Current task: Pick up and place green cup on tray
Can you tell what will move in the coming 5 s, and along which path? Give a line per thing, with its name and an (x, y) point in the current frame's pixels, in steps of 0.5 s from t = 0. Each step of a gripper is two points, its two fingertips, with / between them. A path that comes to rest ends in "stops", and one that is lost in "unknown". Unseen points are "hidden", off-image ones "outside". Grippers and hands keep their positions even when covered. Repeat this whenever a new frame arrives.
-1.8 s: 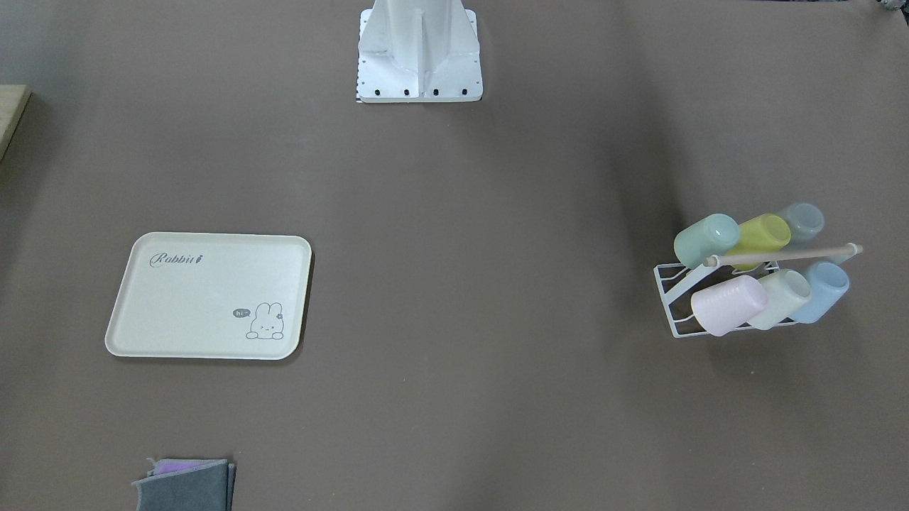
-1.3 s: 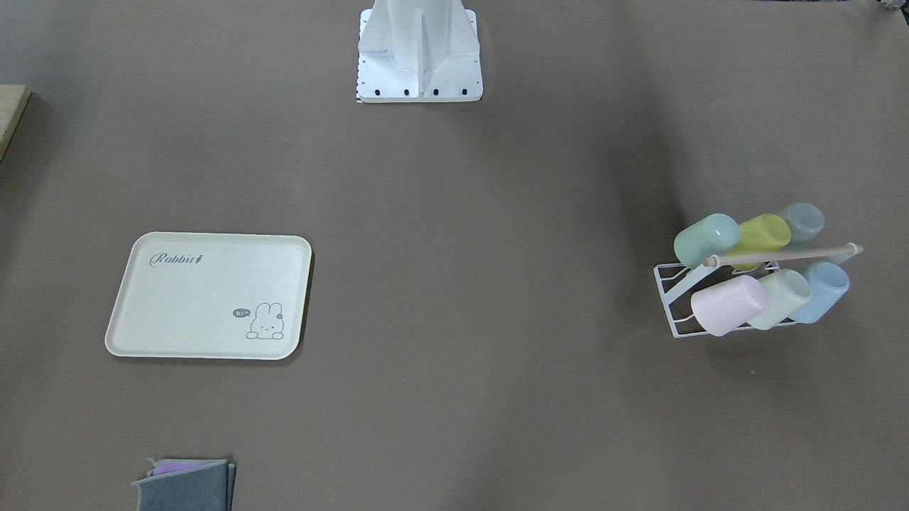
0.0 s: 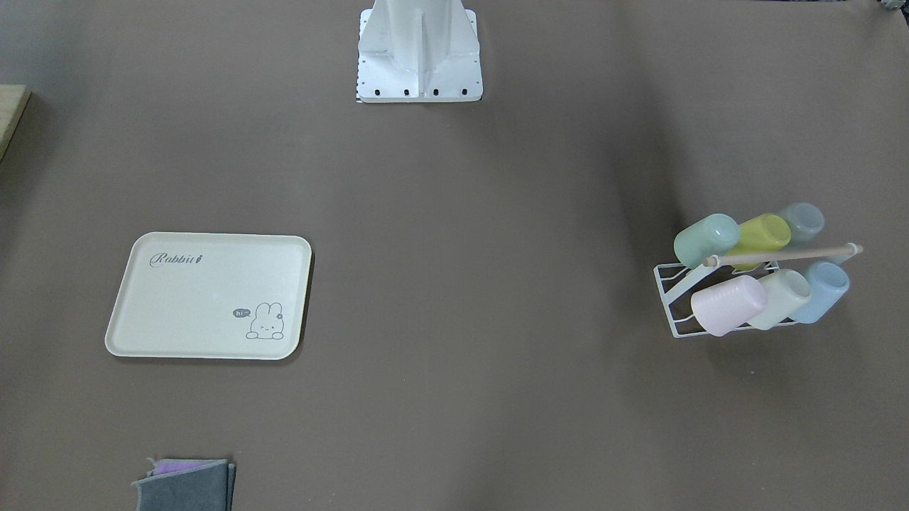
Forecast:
robot's left gripper: outside outside outside outside outside outside outside outside/(869, 114) (875, 109)/(818, 96) (819, 110)/(759, 92) (765, 122)/(709, 99)
robot's right gripper: outside outside outside outside outside outside (33, 241)/outside (98, 273)/(50, 281) (144, 305)/(99, 313) (142, 310)/(117, 314) (137, 309)/(121, 311)

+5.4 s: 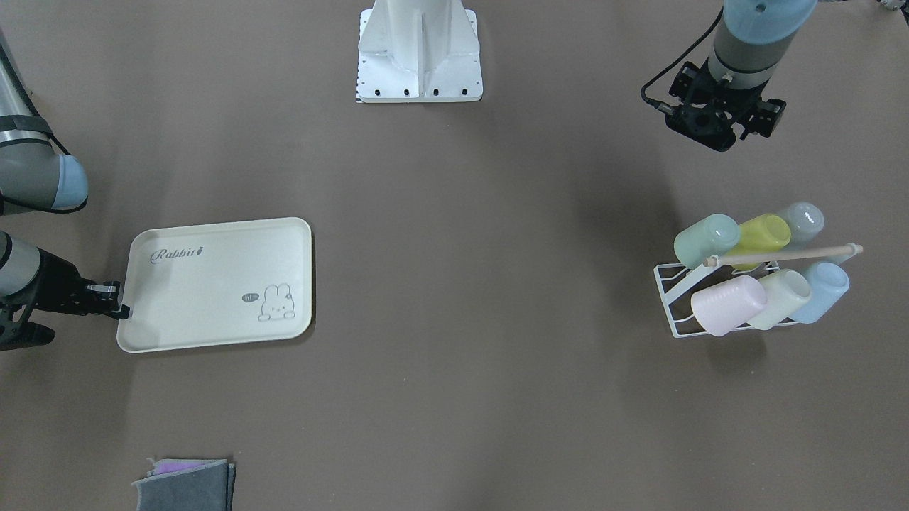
cream rabbit tray: (217, 284) (226, 284) (284, 286) (363, 276) (438, 264) (431, 265) (423, 266) stops
robot's left gripper: (743, 131)/(691, 107) (727, 168)/(680, 142) (691, 162)/(657, 136) (683, 147)/(663, 121) (671, 157)/(676, 137) (665, 172)/(684, 155) (660, 189)/(689, 172) (655, 201)/(688, 184) (669, 212)/(702, 193) (670, 219)/(705, 199) (662, 223)/(700, 203)
robot's right gripper: (130, 310)/(127, 310) (138, 308)/(136, 308) (213, 306)/(210, 306) (328, 286)/(325, 287) (351, 282)/(348, 282) (348, 285)/(346, 285) (338, 288)/(335, 289) (325, 300)/(292, 304) (254, 313)/(202, 320) (98, 295)/(37, 314) outside

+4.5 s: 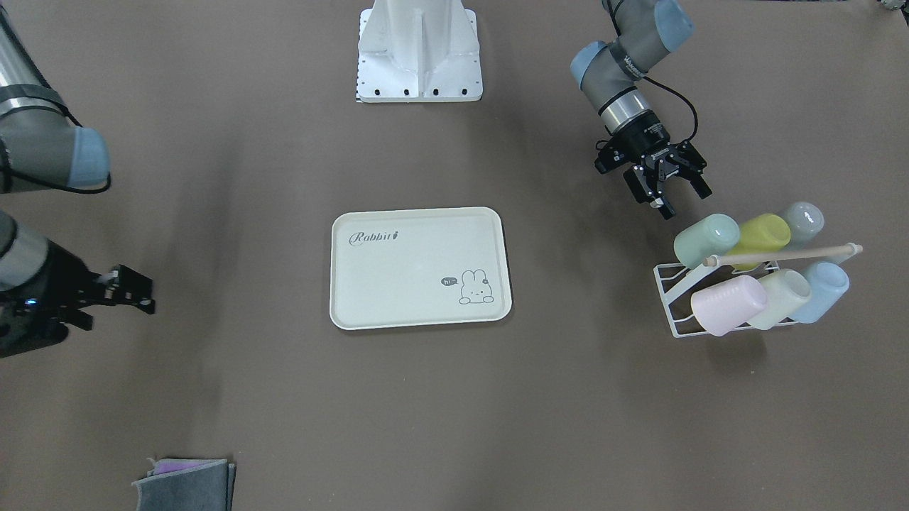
robot's left gripper: (672, 218)/(706, 199) (661, 223)/(700, 202) (672, 229)/(711, 207) (680, 234)/(718, 211) (690, 240)/(727, 216) (689, 248)/(726, 225) (691, 251)/(728, 229) (699, 254)/(734, 232) (708, 257)/(736, 239) (706, 258)/(733, 241) (695, 256)/(725, 240)
robot's right gripper: (115, 299)/(55, 317) outside outside outside outside outside outside stops

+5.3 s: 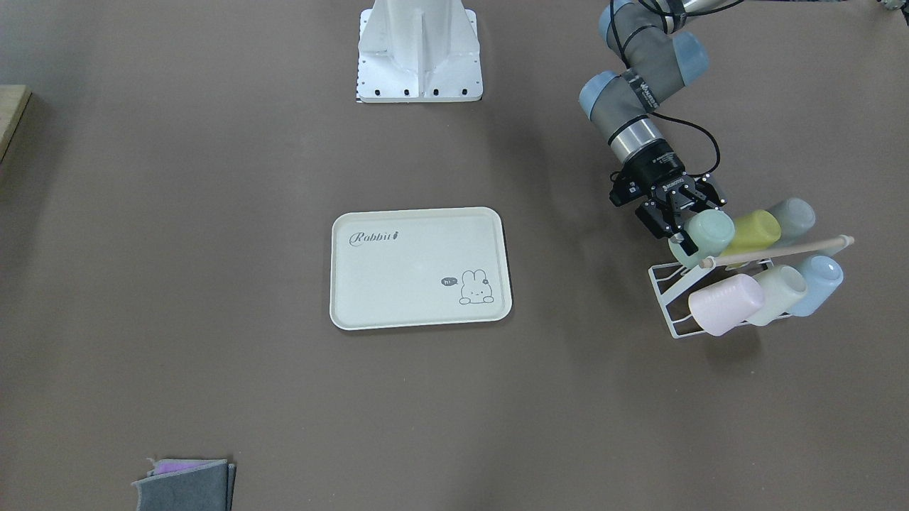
green cup: (702, 237) (711, 227) (721, 218) (731, 208) (709, 197) (685, 187) (664, 178) (658, 181) (652, 185) (604, 191) (530, 201)
robot's left gripper: (695, 253)/(725, 238) (707, 248)/(737, 232) (716, 234)/(745, 220) (728, 214)/(756, 203) (703, 200)/(726, 198) (675, 199)/(691, 200) (664, 186)/(674, 190) (673, 199)/(675, 199) (674, 200)/(657, 198) (621, 207)/(602, 199) (546, 222)/(529, 211)

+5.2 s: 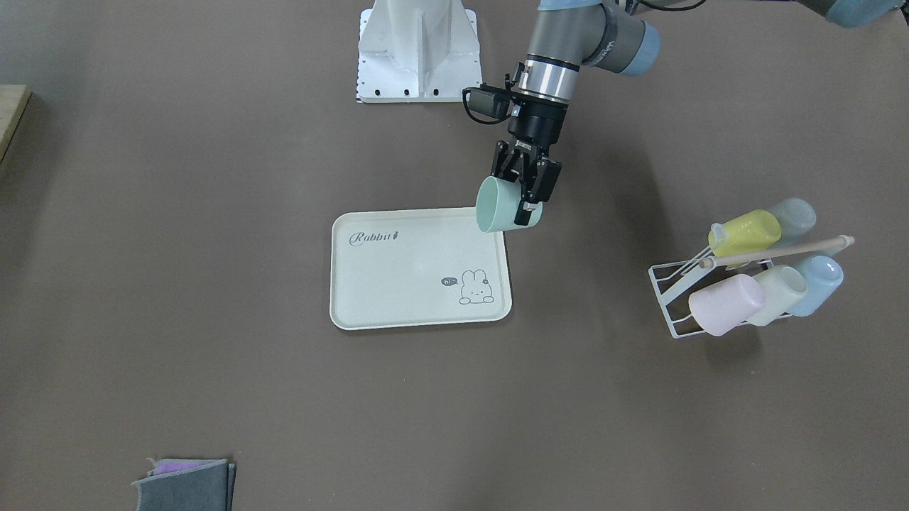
green cup: (507, 204) (465, 207) (433, 214) (420, 229) (406, 244) (398, 256) (405, 259) (412, 262) (417, 262) (422, 261) (427, 260)
robot's left gripper: (526, 224)/(507, 211) (480, 221)/(457, 204) (447, 231)/(422, 210) (426, 249)/(400, 226) (409, 271)/(382, 248) (413, 279)/(387, 255) (416, 279)/(390, 255) (421, 280)/(395, 256) (425, 281)/(399, 257) (432, 282)/(398, 250) (430, 276)/(393, 241)

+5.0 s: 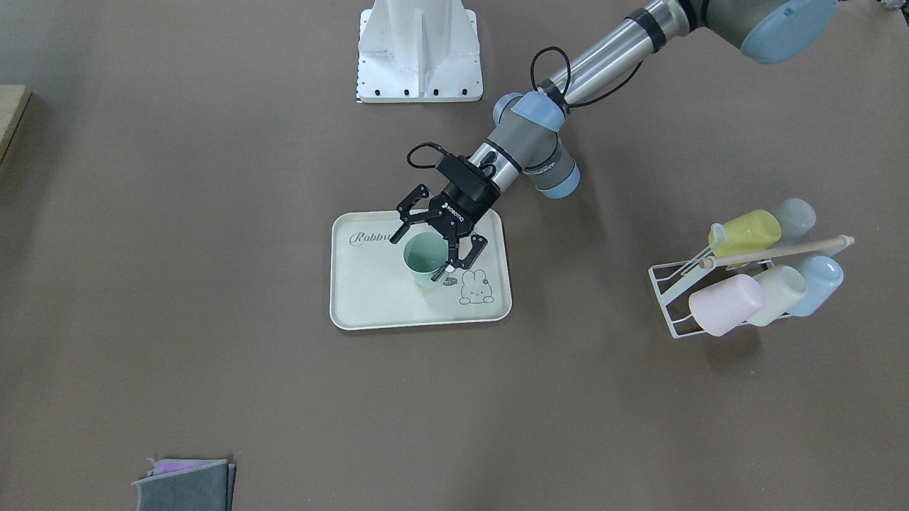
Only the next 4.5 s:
robot's left gripper: (430, 276)/(393, 241) (424, 274)/(386, 236) (421, 277)/(380, 234) (457, 252)/(409, 210) (546, 252)/(495, 214) (674, 268)/(615, 232) (849, 260)/(783, 232) outside outside outside

